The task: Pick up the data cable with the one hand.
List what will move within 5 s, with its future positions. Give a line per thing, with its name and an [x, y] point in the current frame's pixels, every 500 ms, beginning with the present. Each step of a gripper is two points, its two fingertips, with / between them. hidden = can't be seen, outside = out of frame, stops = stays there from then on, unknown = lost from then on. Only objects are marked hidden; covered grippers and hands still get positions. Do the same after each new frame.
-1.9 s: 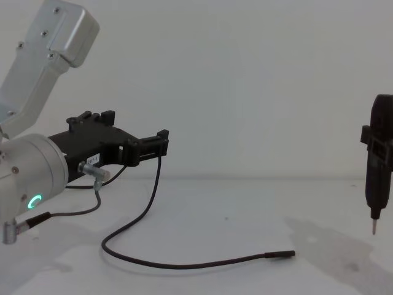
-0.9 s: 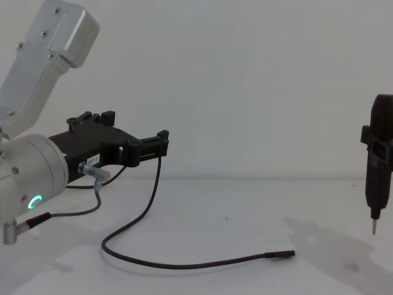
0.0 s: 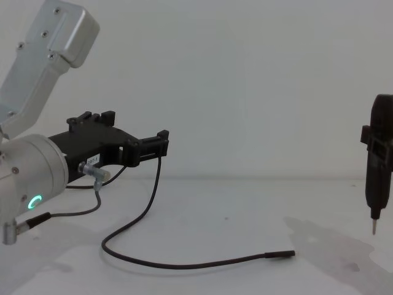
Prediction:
left gripper: [165, 141]/[110, 119] [165, 141]/[110, 119] [159, 153]/[112, 123] [154, 165]/[115, 127] [156, 201]/[127, 159] [176, 224]/[148, 183] [196, 243]/[166, 201] [211, 257]/[181, 214] [220, 266]/[189, 222] [223, 269]/[193, 227] [223, 268]/[196, 230]

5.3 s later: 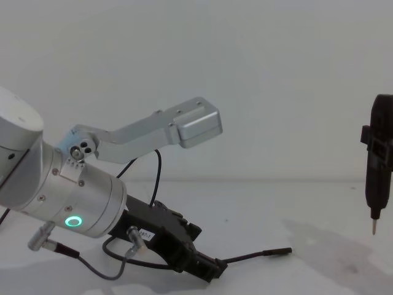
black data cable: [146, 214] [144, 214] [143, 213] [142, 213] [141, 212] [138, 211] [134, 210] [135, 208] [139, 194] [147, 175] [152, 165]
black test pen: [379, 160] [379, 160] [379, 160] [379, 160] [379, 160] [379, 160] [379, 160] [380, 155] [383, 125] [384, 77] [379, 49]
left gripper: [222, 268]/[197, 232] [221, 266]/[199, 234] [219, 265]/[200, 236] [218, 263]/[201, 238] [216, 260]/[201, 240] [213, 258]/[202, 243] [207, 253]/[203, 246] [208, 247]/[204, 241] [216, 218]/[212, 212] [227, 177]/[223, 171] [231, 158]/[227, 152]
right gripper: [373, 145]/[365, 134] [373, 145]/[365, 134] [373, 145]/[365, 134] [373, 145]/[365, 134] [373, 145]/[365, 134] [373, 145]/[365, 134] [373, 145]/[365, 134] [374, 140]/[366, 129] [379, 107]/[370, 98] [383, 49]/[374, 42] [380, 15]/[372, 10]

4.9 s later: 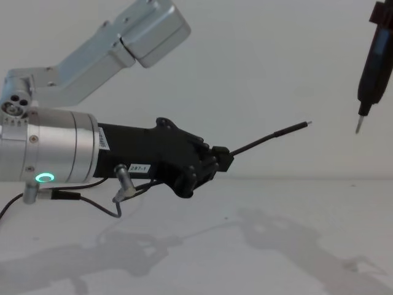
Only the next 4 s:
black test pen: [381, 52] [372, 34] [356, 29] [343, 29] [337, 32] [342, 35] [344, 37] [340, 37] [339, 36]
left gripper: [230, 160]/[227, 154] [232, 153]/[228, 147] stops
right gripper: [382, 18]/[374, 12] [373, 1]/[365, 0] [357, 0]/[349, 0] [344, 0]/[338, 0] [339, 2]/[333, 0] [342, 4]/[335, 0] [344, 6]/[336, 0] [339, 6]/[332, 0] [338, 6]/[331, 0]

